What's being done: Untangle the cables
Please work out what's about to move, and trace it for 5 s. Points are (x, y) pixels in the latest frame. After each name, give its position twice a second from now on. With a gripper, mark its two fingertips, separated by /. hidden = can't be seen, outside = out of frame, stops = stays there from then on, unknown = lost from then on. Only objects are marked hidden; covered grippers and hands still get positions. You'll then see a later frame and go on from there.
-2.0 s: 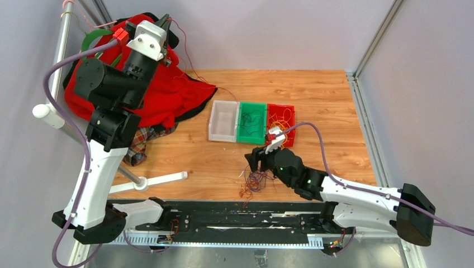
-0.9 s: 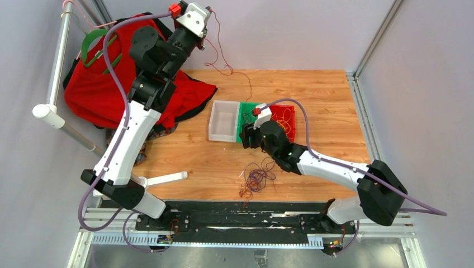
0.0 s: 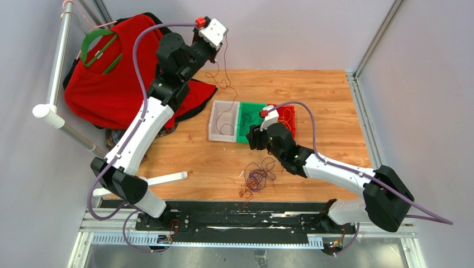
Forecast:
thin red cable: (224, 93) (224, 117) (224, 121) (224, 122) (224, 122) (224, 122) (224, 122) hidden hidden hidden hidden
thin purple cable: (259, 174) (259, 174) (261, 173) (261, 172) (261, 172) (261, 172) (261, 172) (261, 172) (257, 167) (252, 160) (251, 155)
thin orange-red cable: (250, 187) (250, 187) (250, 187) (250, 187) (250, 187) (250, 187) (250, 187) (250, 187) (248, 177) (245, 165) (245, 155)
thin purple cable: (256, 179) (256, 179) (256, 179) (256, 179) (256, 179) (256, 179) (256, 179) (256, 179) (253, 172) (249, 163) (249, 154)
robot's left gripper: (223, 31)/(223, 31) (223, 72)/(223, 72) (229, 88)/(229, 88) (234, 95)/(234, 95) (232, 108)/(232, 108) (225, 103)/(228, 110) (220, 91)/(228, 110) (235, 151)/(241, 166) (244, 163)/(250, 170) (247, 160)/(247, 160) (250, 143)/(250, 143)
robot's right gripper: (247, 135)/(257, 131) (252, 136)/(262, 132) (257, 138)/(266, 135) (265, 137)/(274, 135) (265, 139)/(274, 136) (266, 140)/(275, 137) (268, 139)/(277, 136) (271, 140)/(281, 138) (276, 141)/(284, 140) (274, 141)/(284, 139) (256, 143)/(269, 137)

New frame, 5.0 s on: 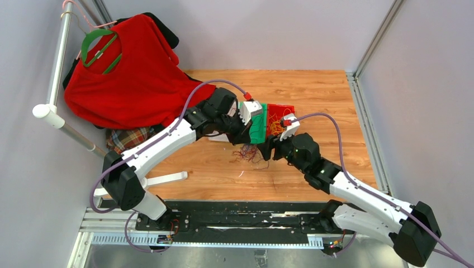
thin purple cable: (251, 155) (251, 161) (251, 163) (248, 132) (249, 100) (223, 61) (236, 66) (251, 87) (253, 103) (253, 113) (253, 120)
thin orange-red cable: (245, 154) (244, 164) (242, 170) (248, 162) (251, 161) (251, 164) (253, 166) stops
thin purple cable: (249, 153) (247, 161) (244, 165) (245, 163) (247, 167) (252, 178) (255, 180) stops
robot's left gripper: (251, 142)/(251, 142) (249, 140)/(249, 140) (251, 128)/(251, 128) (248, 90)/(248, 90) (242, 57)/(242, 57) outside outside (244, 37)/(244, 37) (254, 47)/(254, 47) (251, 62)/(251, 62) (248, 80)/(248, 80)
robot's right gripper: (258, 144)/(270, 139) (246, 145)/(258, 138) (236, 141)/(245, 136) (237, 143)/(242, 141) (239, 153)/(244, 151) (244, 171)/(249, 169) (244, 172)/(252, 168) (257, 155)/(267, 151) (268, 151)/(278, 149) (274, 149)/(285, 147) (275, 149)/(285, 148)

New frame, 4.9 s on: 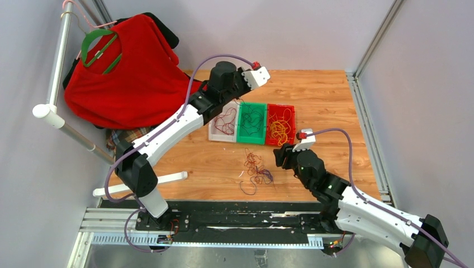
robot's left gripper: (246, 78)/(246, 78) (252, 96)/(252, 96) (254, 106)/(254, 106) (252, 111)/(256, 120) (240, 107)/(246, 127) (243, 153)/(247, 167) (249, 151)/(252, 158) (250, 157)/(250, 157) (244, 150)/(249, 156) (245, 152)/(252, 156) (251, 153)/(251, 153)

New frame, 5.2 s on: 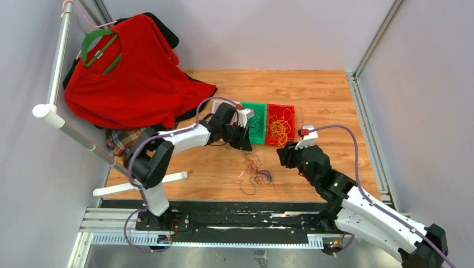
thin orange-red cable: (254, 166) (243, 155) (246, 162) (247, 166) (243, 151) (237, 153) (228, 151) (230, 156) (218, 136) (206, 115) (195, 96)
thin purple cable: (257, 180) (243, 172) (245, 179) (245, 179) (242, 163) (238, 164) (229, 158) (233, 164) (233, 168) (234, 172) (234, 175)
robot's left gripper: (252, 149)/(252, 149) (248, 138)/(248, 138) (249, 143)/(249, 143) (251, 141)/(251, 141) (247, 125)/(247, 125) (244, 130)/(244, 130) (244, 128)/(244, 128) (241, 118)/(241, 118) (235, 89)/(235, 89) (197, 46)/(197, 46) (196, 36)/(196, 36)
robot's right gripper: (278, 149)/(285, 148) (257, 149)/(268, 145) (244, 144)/(255, 139) (243, 142)/(249, 140) (258, 153)/(260, 152) (243, 144)/(255, 135) (229, 140)/(234, 136) (232, 151)/(234, 150) (244, 165)/(245, 165) (254, 168)/(259, 166) (251, 151)/(262, 145)

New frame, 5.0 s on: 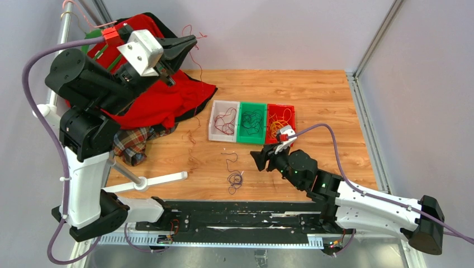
thin orange-red cable: (195, 96) (198, 90) (201, 83) (200, 80) (189, 73) hidden (189, 129) (220, 128) (233, 123) stops
robot's left gripper: (196, 37)/(196, 37) (192, 30)/(192, 30) (190, 35)/(190, 35) (187, 35)/(187, 35) (165, 26)/(165, 26) outside (134, 0)/(134, 0) (223, 62)/(223, 62) (239, 69)/(239, 69) (240, 56)/(240, 56) (236, 93)/(236, 93)
robot's right gripper: (251, 151)/(263, 145) (213, 131)/(226, 121) (207, 115)/(219, 108) (201, 121)/(210, 114) (192, 118)/(196, 116) (200, 142)/(202, 141) (216, 158)/(216, 158) (241, 157)/(241, 157) (259, 144)/(259, 144) (262, 144)/(263, 144) (266, 144)/(267, 144)

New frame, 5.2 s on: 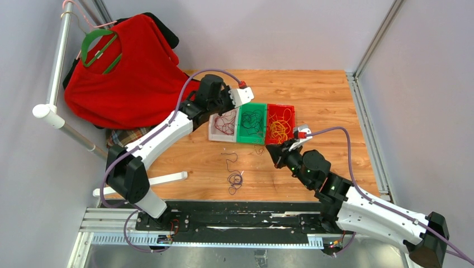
robot's left gripper: (231, 100)/(231, 100) (229, 115)/(229, 115) (229, 123)/(229, 123) (224, 105)/(234, 120) (194, 88)/(210, 103) (177, 98)/(196, 110) (181, 103)/(198, 116) (205, 137)/(213, 153) (220, 157)/(229, 167) (230, 164)/(231, 164) (232, 153)/(232, 153)
robot's right gripper: (267, 145)/(268, 144) (271, 143)/(271, 143) (274, 141)/(275, 141) (272, 136)/(272, 136) (236, 113)/(237, 113) (220, 120)/(222, 119) (215, 115)/(227, 110) (242, 133)/(256, 127) (258, 149)/(272, 145) (257, 152)/(269, 148) (231, 161)/(243, 153)

